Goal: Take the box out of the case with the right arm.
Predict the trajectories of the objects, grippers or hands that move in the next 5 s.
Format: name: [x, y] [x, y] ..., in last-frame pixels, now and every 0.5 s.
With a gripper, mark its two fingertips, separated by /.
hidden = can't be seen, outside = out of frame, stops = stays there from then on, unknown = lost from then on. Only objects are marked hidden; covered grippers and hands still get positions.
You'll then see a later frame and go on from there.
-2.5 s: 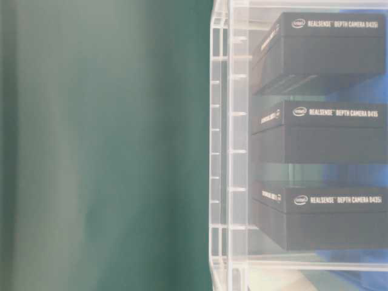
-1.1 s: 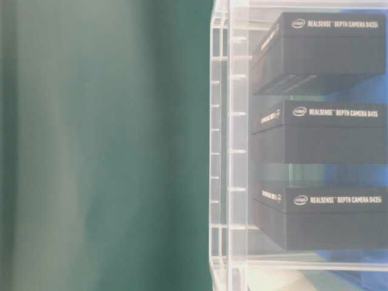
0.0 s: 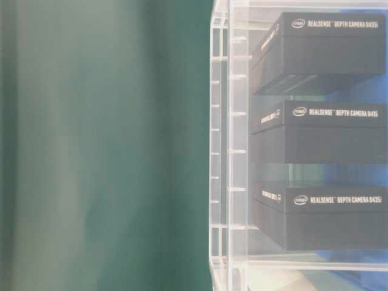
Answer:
robot's right gripper: outside outside outside outside outside outside outside outside [160, 122]/[167, 54] [166, 173]/[174, 105] [166, 173]/[174, 105]

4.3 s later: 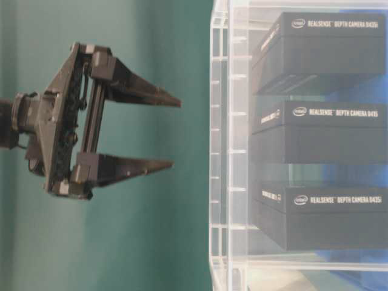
robot's right gripper: [165, 167]/[173, 98] [166, 173]/[174, 105] [166, 173]/[174, 105] [166, 173]/[174, 105] [166, 173]/[174, 105] [180, 176]/[186, 107] [207, 173]/[210, 105] [259, 173]/[259, 107] [280, 168]/[280, 101] [291, 171]/[292, 104] [301, 163]/[302, 112]

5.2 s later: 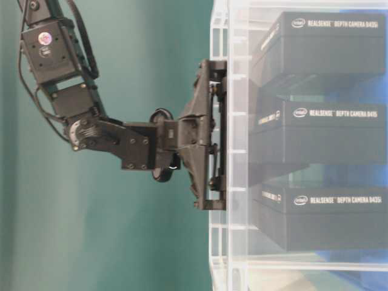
black RealSense D415 box: [319, 133] [258, 133] [184, 126] [155, 123] [126, 120] [112, 118] [112, 118] [113, 118] [112, 118] [107, 120] [86, 106]
robot's right gripper: [297, 165]/[298, 114] [239, 165]/[238, 114] [149, 153]/[148, 100] [97, 147]/[98, 94] [97, 147]/[98, 94] [97, 147]/[98, 94] [97, 147]/[98, 95] [97, 147]/[98, 95] [97, 147]/[98, 95] [90, 150]/[91, 93] [65, 150]/[67, 76]

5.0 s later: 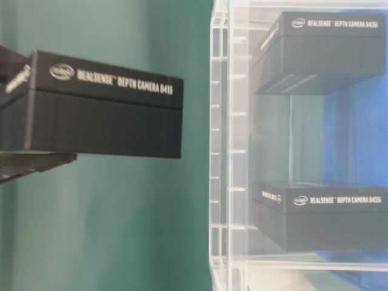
black RealSense D415 box: [87, 110] [78, 72] [97, 68] [194, 73] [334, 74] [367, 82] [372, 85] stops
robot's right gripper: [69, 150]/[70, 79] [20, 130]/[27, 26] [21, 130]/[28, 23] [150, 144]/[149, 40] [352, 141]/[351, 35] outside outside outside [182, 147]/[187, 17] [177, 127]/[180, 2] outside

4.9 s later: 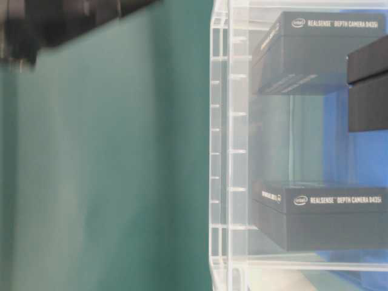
robot's right gripper: [159, 4]/outside outside outside outside outside outside [163, 20]/outside [157, 155]/[168, 89] [172, 250]/[186, 180] [179, 249]/[191, 178] [179, 249]/[191, 178]

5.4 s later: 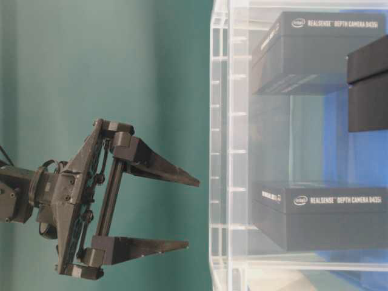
black RealSense D435i box: [320, 215] [320, 215] [320, 215] [320, 215] [320, 215] [320, 215] [320, 215] [320, 215] [300, 213] [280, 211] [269, 210]
robot's right gripper: [178, 249]/[191, 178] [178, 250]/[191, 178] [178, 250]/[191, 178] [178, 250]/[191, 178] [205, 250]/[214, 178] [244, 248]/[252, 177] [286, 249]/[292, 178] [307, 247]/[311, 175] [307, 238]/[311, 186] [303, 236]/[307, 183] [216, 230]/[220, 176]

